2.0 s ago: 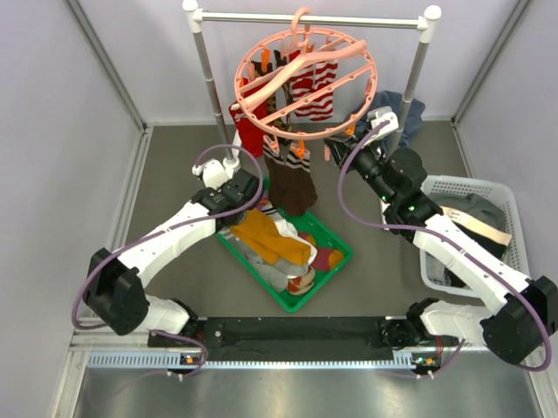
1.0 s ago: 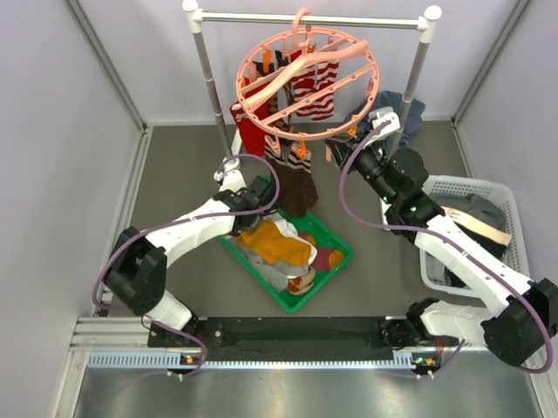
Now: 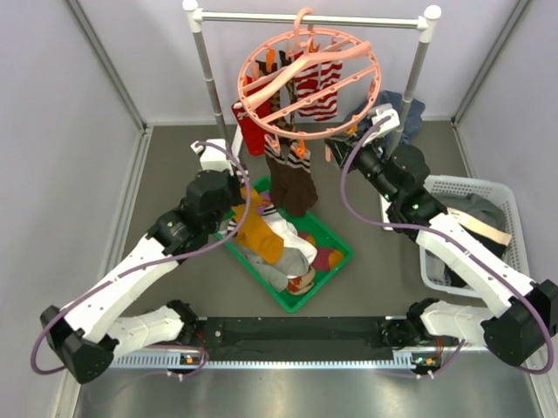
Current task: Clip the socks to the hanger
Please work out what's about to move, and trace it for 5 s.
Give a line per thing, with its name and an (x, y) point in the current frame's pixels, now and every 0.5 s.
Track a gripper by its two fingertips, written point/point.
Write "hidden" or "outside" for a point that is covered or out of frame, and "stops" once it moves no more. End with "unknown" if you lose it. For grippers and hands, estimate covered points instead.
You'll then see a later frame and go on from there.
mustard sock with striped cuff: (255, 221) (294, 214) (312, 208) (314, 200) (316, 196) (316, 193) (315, 190) (311, 187) (309, 184) stops
robot's left gripper: (239, 179)/(239, 179) (297, 180)/(297, 180) (321, 180)/(321, 180) (322, 172)/(322, 172) (324, 167)/(324, 167) (323, 162)/(323, 162) (322, 159)/(322, 159) (313, 151)/(314, 152) stops
robot's right gripper: (329, 137)/(331, 136) (327, 135)/(329, 135) (325, 137)/(327, 136) (324, 138)/(326, 137) (324, 137)/(326, 136) (324, 137)/(326, 136) (316, 145)/(330, 136) (333, 152)/(356, 137) (341, 143)/(364, 127) (333, 135)/(355, 118) (337, 129)/(347, 121)

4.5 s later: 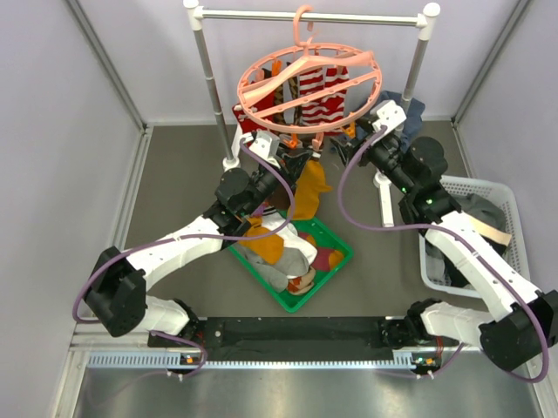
pink round clip hanger: (310, 87) (309, 87) (311, 86) (335, 82) (325, 81) stops
mustard sock with striped cuff: (309, 185) (305, 183) (302, 177) (308, 149) (308, 180) stops
mustard sock with striped cuff: (255, 239) (255, 239) (255, 239) (255, 239) (255, 239) (255, 239) (255, 240) (257, 225) (260, 203) (260, 219) (263, 247)
robot's left gripper: (310, 150)/(310, 150) (310, 150)/(310, 151) (299, 134)/(301, 135) (295, 117)/(312, 130) (267, 143)/(290, 155) (230, 191)/(253, 184) (243, 224)/(252, 221) (273, 236)/(273, 236) (266, 182)/(266, 182) (271, 251)/(271, 251) (260, 245)/(275, 244)
robot's right gripper: (332, 135)/(355, 119) (337, 129)/(346, 122) (334, 134)/(340, 131) (329, 137)/(334, 135) stops

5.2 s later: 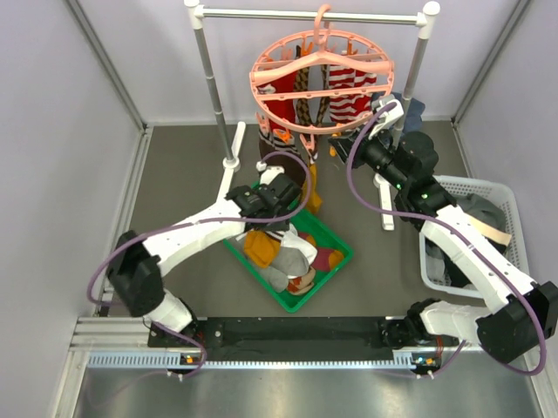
mustard sock with striped cuff: (311, 184) (316, 183) (314, 183) (313, 183) (312, 181) (311, 177) (311, 176) (311, 177) (311, 178) (304, 177) (295, 176)
mustard sock with striped cuff: (263, 244) (264, 241) (272, 229) (280, 216) (297, 205) (324, 195) (324, 188) (325, 189) (325, 186) (315, 183) (306, 180)
robot's left gripper: (267, 224)/(281, 224) (270, 227)/(274, 227) (270, 217)/(270, 217) (272, 204)/(272, 204) (312, 173)/(312, 173) (329, 159)/(329, 159) (327, 149)/(327, 149) (329, 148)/(329, 148) (328, 147)/(328, 147) (315, 145)/(315, 145) (304, 140)/(304, 140)
robot's right gripper: (330, 137)/(335, 135) (331, 137)/(336, 134) (331, 137)/(336, 134) (331, 138)/(336, 135) (330, 136)/(335, 133) (330, 133)/(335, 130) (330, 135)/(335, 132) (330, 136)/(335, 133) (328, 138)/(338, 133) (349, 143)/(375, 129) (358, 143)/(386, 126)

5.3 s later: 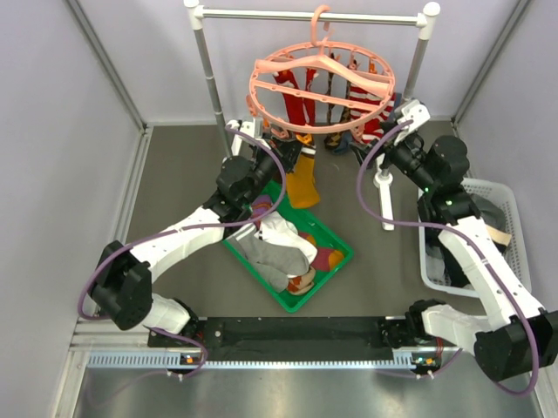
mustard sock with striped cuff: (289, 175) (289, 175) (288, 175) (282, 171) (276, 168) (269, 179) (277, 177) stops
grey sock with white stripes: (269, 252) (269, 252) (269, 252) (269, 252) (269, 252) (269, 252) (269, 252) (269, 251) (269, 249) (264, 240) (283, 219)
robot's left gripper: (304, 138)/(304, 138) (305, 139)/(305, 139) (306, 138)/(306, 138) (302, 129)/(305, 129) (278, 137)/(300, 142) (247, 186)/(270, 184) (236, 226)/(246, 221) (241, 230)/(242, 229) (239, 219)/(239, 219) (237, 207)/(237, 207) (272, 187)/(272, 187)
robot's right gripper: (351, 142)/(378, 123) (346, 130)/(372, 113) (354, 123)/(365, 117) (354, 124)/(357, 123) (352, 127)/(354, 126) (350, 130)/(353, 129) stops

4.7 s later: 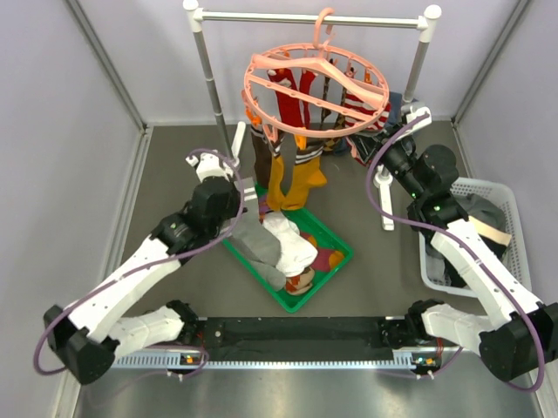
grey sock with white stripes: (254, 226) (299, 215) (328, 202) (337, 191) (338, 186) (339, 182) (347, 175) (355, 167) (352, 179) (346, 176) (352, 171)
robot's left gripper: (241, 195)/(241, 195) (294, 186)/(294, 186) (333, 171)/(333, 171) (337, 164)/(337, 164) (340, 158)/(340, 158) (342, 154)/(342, 154) (338, 152)/(343, 155) (321, 147)/(341, 158) (285, 134)/(313, 144) (193, 155)/(220, 144) (121, 198)/(155, 183)
robot's right gripper: (352, 132)/(354, 131) (350, 132)/(353, 131) (348, 131)/(350, 130) (346, 132)/(348, 131) (345, 132)/(347, 131) (338, 135)/(352, 129) (348, 147)/(376, 134) (375, 143)/(411, 134) (381, 152)/(418, 143) (409, 168)/(448, 167) (438, 200)/(480, 203)

